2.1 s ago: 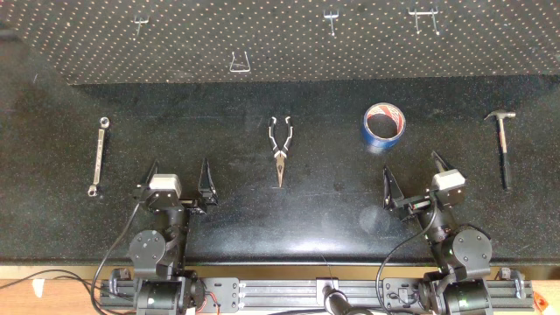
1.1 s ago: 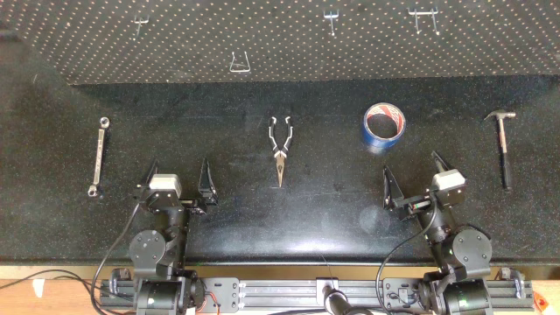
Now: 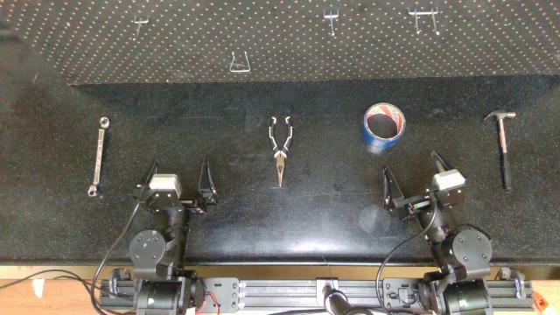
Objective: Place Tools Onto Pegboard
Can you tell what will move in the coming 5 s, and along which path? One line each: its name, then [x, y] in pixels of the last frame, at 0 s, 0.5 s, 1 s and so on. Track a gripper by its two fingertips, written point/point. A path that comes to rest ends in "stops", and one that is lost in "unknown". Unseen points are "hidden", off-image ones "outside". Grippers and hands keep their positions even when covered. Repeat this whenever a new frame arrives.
left gripper: [157, 160]/[206, 157] [157, 160]/[206, 157] [157, 160]/[206, 157] [157, 160]/[206, 157] [157, 160]/[206, 157] [157, 160]/[206, 157] [156, 158]/[206, 155] [143, 156]/[193, 155] [112, 162]/[160, 162] [81, 168]/[127, 168] [77, 162]/[120, 163]

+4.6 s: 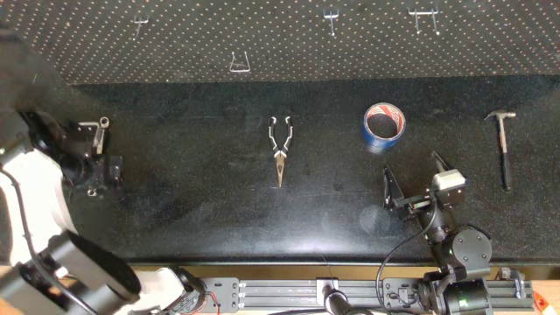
silver ring wrench: [99, 157] [99, 157] [99, 157] [99, 157] [99, 157] [99, 157] [101, 156] [98, 138] [161, 78] [154, 79] [147, 81]
left gripper: [75, 169]/[121, 170] [77, 161]/[120, 162] [79, 153]/[120, 154] [80, 144]/[119, 146] [84, 144]/[119, 146] [87, 144]/[119, 146] [98, 144]/[106, 145] [94, 125]/[102, 125] [157, 65]/[165, 66] [149, 68]/[157, 68] [141, 70]/[149, 70]

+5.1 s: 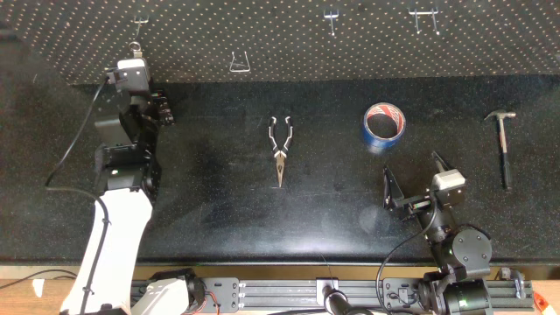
silver ring wrench: [146, 81] [143, 81] [146, 74] [150, 68] [153, 61] [154, 51] stops
left gripper: [139, 71]/[147, 70] [136, 71]/[143, 69] [139, 65]/[147, 63] [142, 59]/[151, 58] [140, 61]/[159, 59] [127, 95]/[174, 91] [124, 138]/[173, 131] [192, 165]/[241, 163] [247, 161]/[293, 158] [258, 148]/[302, 145] [261, 141]/[303, 139]

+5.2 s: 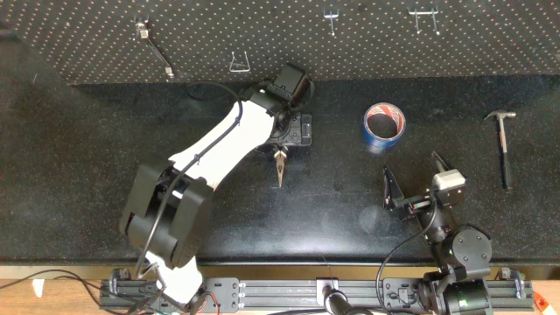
black and white needle-nose pliers: [280, 149] [280, 149] [280, 149] [280, 149] [280, 149] [280, 149] [280, 149] [280, 149] [280, 148] [253, 90] [242, 67]
left gripper: [262, 139]/[303, 139] [259, 136]/[300, 136] [260, 135]/[301, 135] [261, 135]/[301, 135] [263, 135]/[298, 135] [269, 136]/[290, 135] [269, 136]/[290, 135] [269, 136]/[290, 135] [269, 135]/[290, 134] [243, 70]/[265, 71] [230, 48]/[253, 48]

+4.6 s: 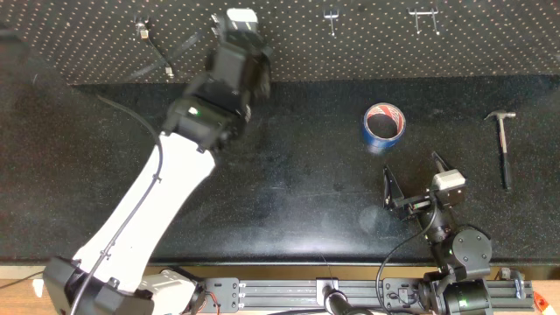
black and white needle-nose pliers: [247, 75] [240, 65] [234, 54] [231, 50] [231, 50] [237, 54] [244, 58] stops
left gripper: [236, 54]/[259, 55] [229, 46]/[251, 46] [221, 38]/[244, 38] [217, 35]/[240, 34] [217, 35]/[241, 34] [214, 37]/[248, 36] [198, 62]/[247, 64] [166, 130]/[212, 122] [150, 162]/[194, 146] [148, 165]/[193, 152] [144, 162]/[195, 155]

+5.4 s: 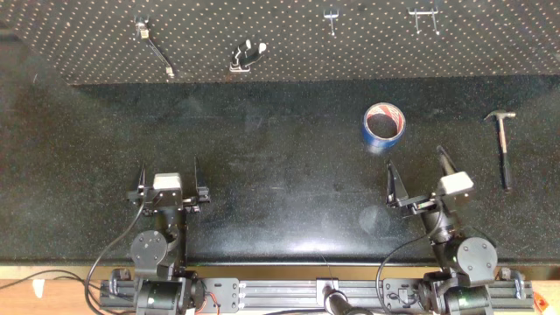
blue tape roll: [383, 126] [383, 126] [383, 126] [387, 125] [354, 54] [331, 31] [333, 28] [331, 32] stops
right gripper: [388, 158]/[438, 145] [352, 116]/[397, 108] [344, 125]/[384, 123] [362, 127]/[374, 126] [328, 58]/[334, 58] [308, 38]/[314, 38] [317, 63]/[358, 60] [431, 149]/[480, 149] [488, 169]/[527, 169] [483, 172]/[513, 168] [498, 171]/[507, 169]

